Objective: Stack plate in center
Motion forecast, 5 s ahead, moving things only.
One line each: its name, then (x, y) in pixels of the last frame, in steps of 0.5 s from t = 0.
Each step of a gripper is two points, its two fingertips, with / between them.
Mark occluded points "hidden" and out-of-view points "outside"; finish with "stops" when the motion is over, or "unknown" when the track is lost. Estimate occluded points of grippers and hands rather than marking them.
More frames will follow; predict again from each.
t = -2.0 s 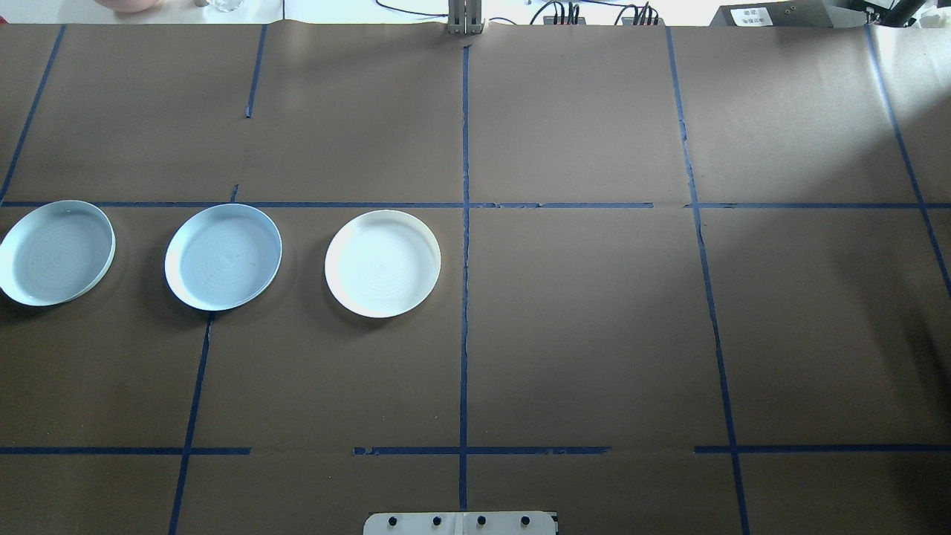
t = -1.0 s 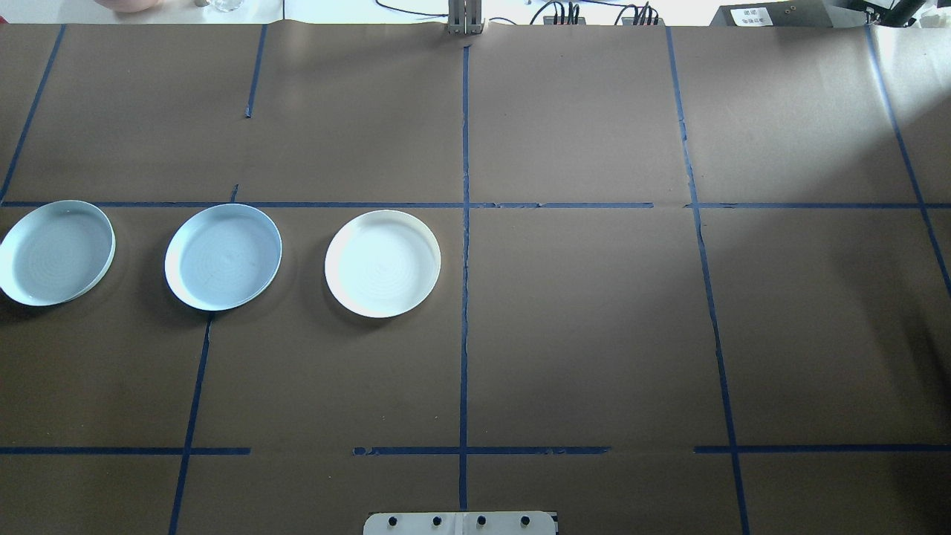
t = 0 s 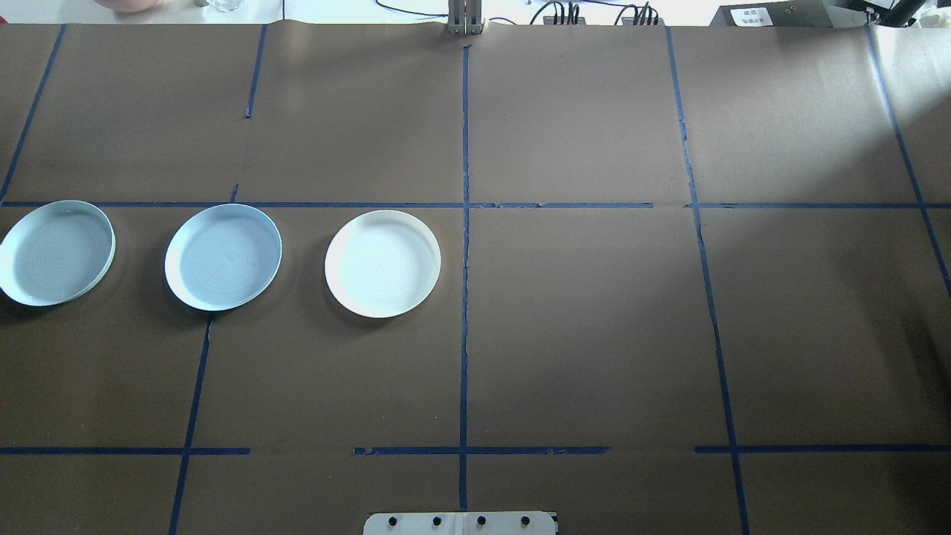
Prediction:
light blue plate: (56, 253) (56, 253) (56, 253) (56, 253) (51, 254) (32, 254) (7, 235) (36, 200) (129, 208) (194, 230) (222, 246)
robot gripper: outside outside (27, 244)/(0, 262) (27, 246)/(1, 263) (19, 251)/(6, 260) outside outside outside (81, 217)/(75, 220) (145, 238)/(139, 241) (173, 253)/(167, 256)

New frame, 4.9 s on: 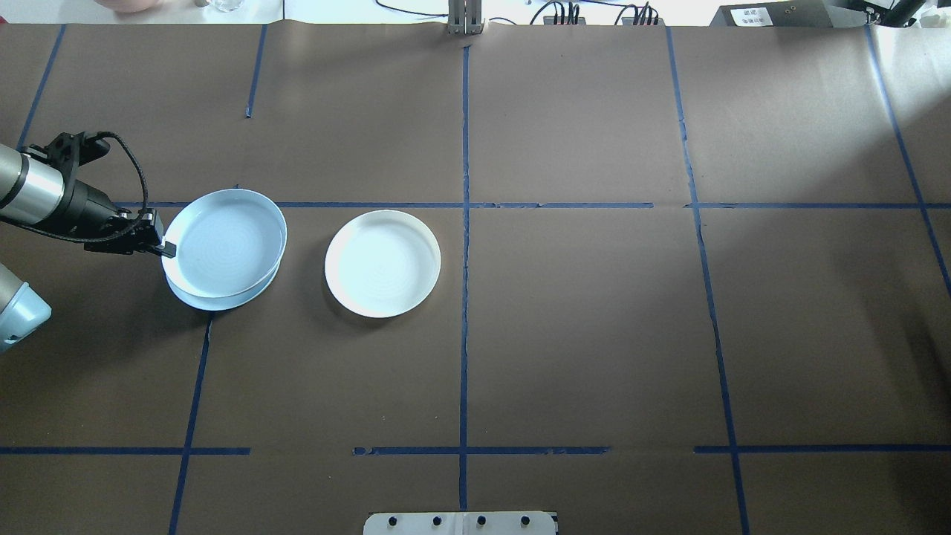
robot gripper: (175, 251)/(169, 254) (168, 259)/(162, 262) (165, 262)/(159, 265) (168, 260)/(162, 263) (174, 257)/(154, 266) (185, 248)/(142, 265) (221, 237)/(172, 257) (311, 234)/(261, 254) (354, 272)/(306, 288) (354, 277)/(311, 292) (350, 277)/(317, 290)

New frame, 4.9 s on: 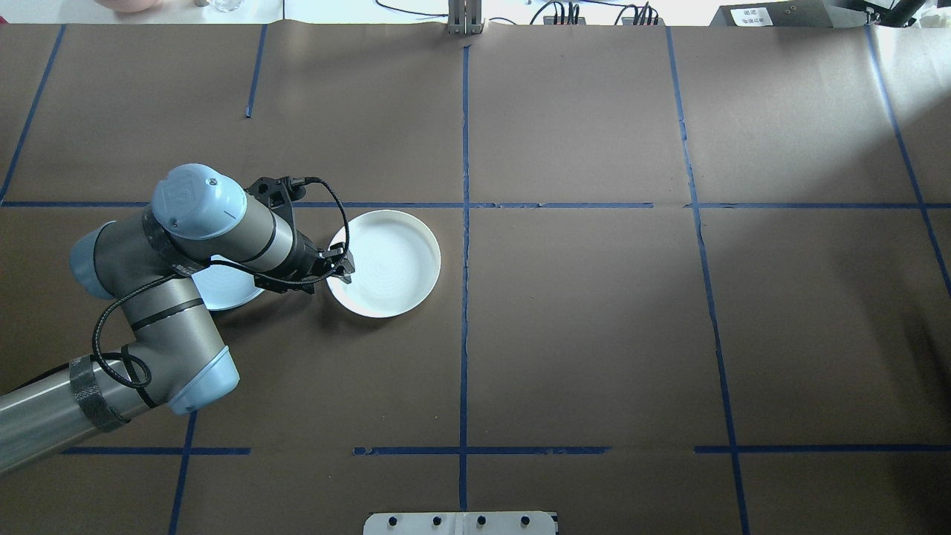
white plate: (383, 263) (383, 263) (380, 252) (371, 232) (300, 195) (232, 203) (198, 214) (199, 221) (204, 227) (208, 234) (211, 238)
robot gripper: (351, 278)/(315, 291) (347, 275)/(323, 286) (337, 264)/(323, 270) (323, 245)/(317, 247) (250, 205)/(244, 208) (180, 209)/(174, 212) (145, 218)/(139, 221) (145, 224)/(139, 227) (150, 231)/(144, 234) (155, 238)/(149, 241) (158, 241)/(152, 244)

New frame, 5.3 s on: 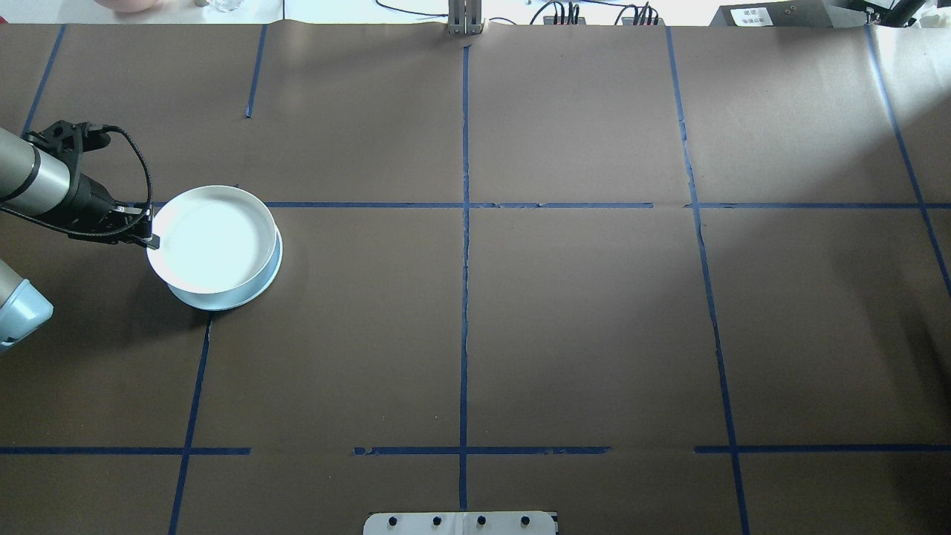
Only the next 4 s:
robot gripper: (159, 242)/(153, 245) (163, 243)/(149, 248) (159, 235)/(127, 243) (125, 217)/(83, 224) outside outside outside outside outside

